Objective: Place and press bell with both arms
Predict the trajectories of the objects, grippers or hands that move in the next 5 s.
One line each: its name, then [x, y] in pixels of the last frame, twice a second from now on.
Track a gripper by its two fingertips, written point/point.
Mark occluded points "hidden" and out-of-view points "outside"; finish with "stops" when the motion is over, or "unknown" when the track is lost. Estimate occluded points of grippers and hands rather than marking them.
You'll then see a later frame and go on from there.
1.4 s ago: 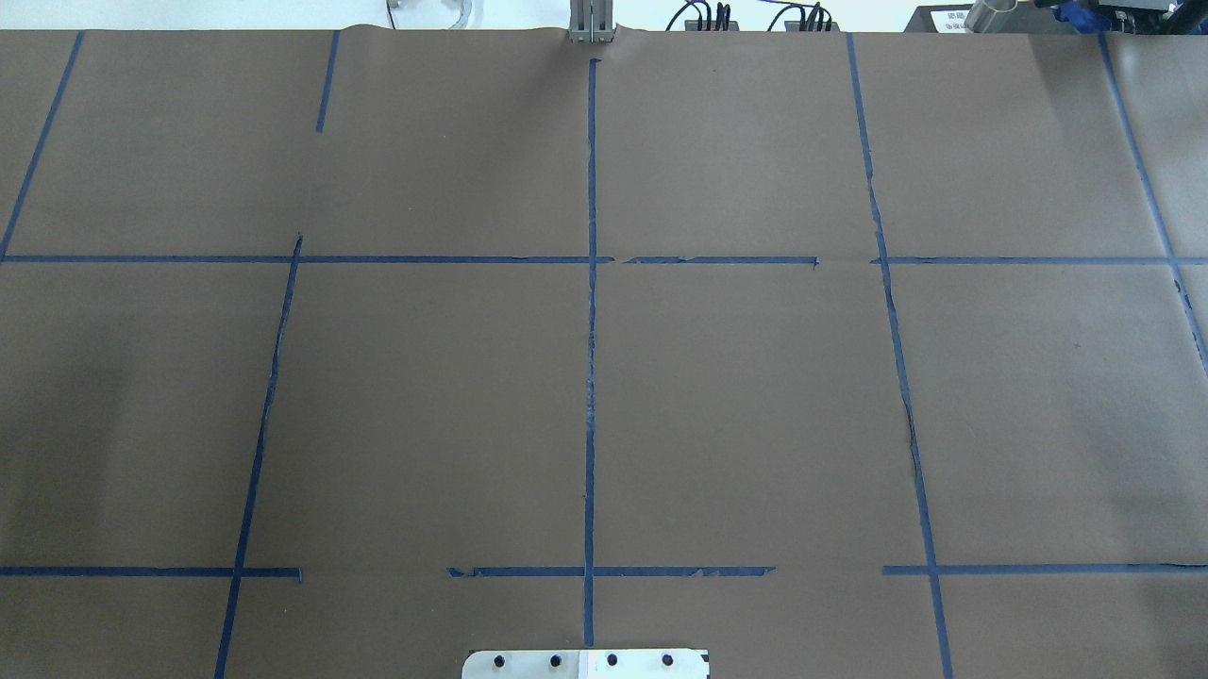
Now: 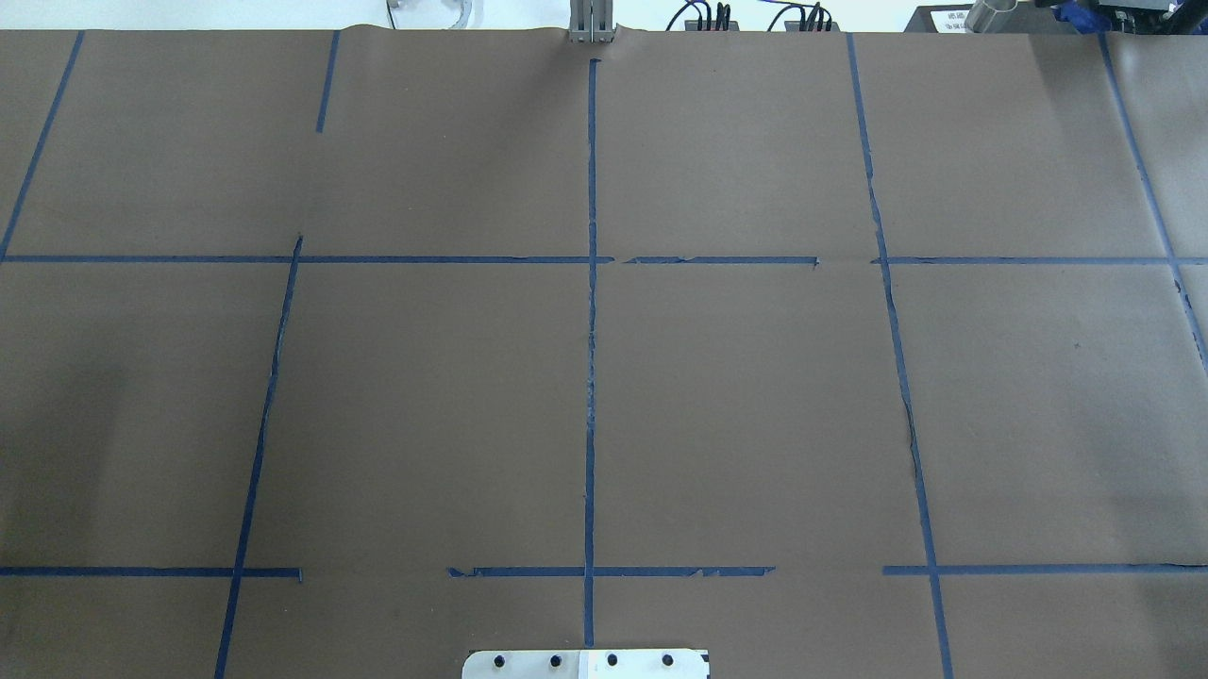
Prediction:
light blue bell: hidden hidden [179, 473] [415, 407] [542, 350] [572, 330] [597, 315] stops
robot's left gripper: outside outside [161, 475]/[206, 480] [408, 405]/[459, 403] [544, 341]/[593, 331] [571, 319]/[618, 308] [573, 322]/[619, 311] [575, 331]/[622, 320] [571, 331]/[624, 319] [565, 330]/[629, 313] [545, 320]/[613, 300]

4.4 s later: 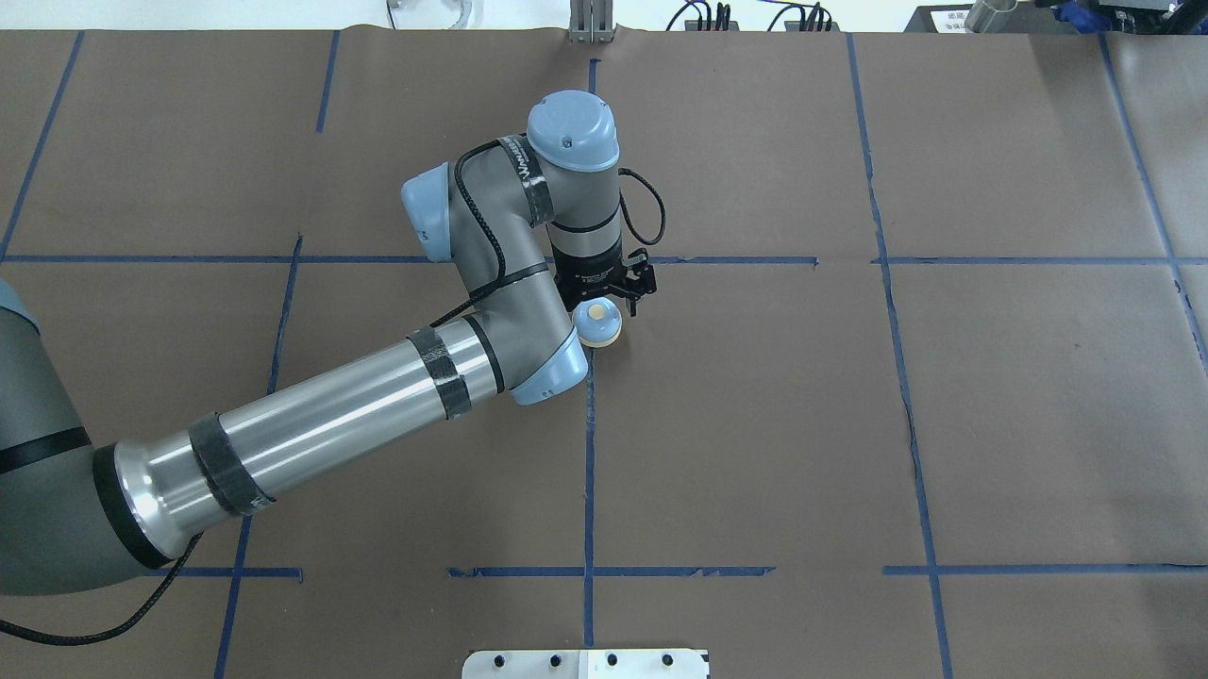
robot's left gripper: [565, 330]/[629, 313] [556, 319]/[624, 300] [433, 326]/[506, 305] [314, 354]/[392, 340] [276, 360]/[355, 347] [171, 393]/[254, 387] [150, 402]/[234, 397] stops
robot's right gripper: outside outside [1177, 388]/outside [851, 352]/[920, 381] [615, 369]/[691, 402] [564, 365]/[603, 380] [602, 345]/[602, 345] [604, 317]/[604, 317] stops

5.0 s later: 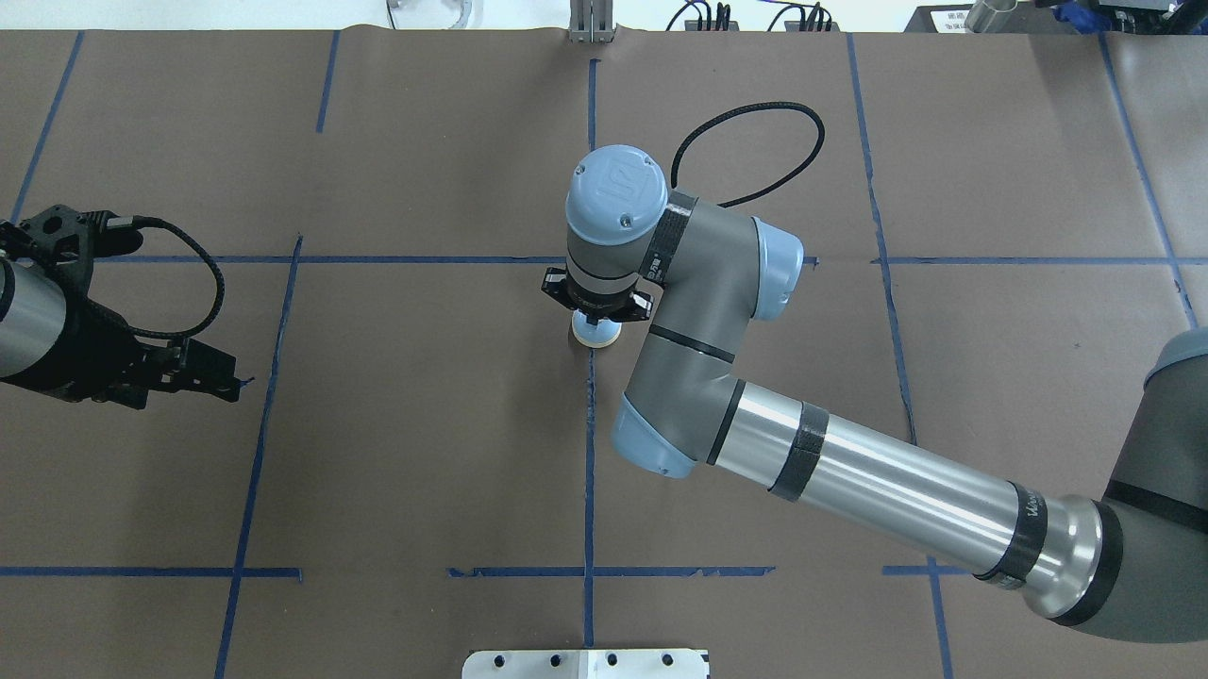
robot's left gripper: [149, 399]/[235, 392] [149, 399]/[234, 392] [147, 400]/[232, 393] [98, 408]/[184, 409] outside/[14, 406] outside outside outside outside outside outside
robot's right gripper: [596, 319]/[596, 319] [587, 303]/[587, 303] [678, 291]/[678, 291] [859, 290]/[868, 293] [1070, 298]/[1129, 309] outside outside outside outside outside outside

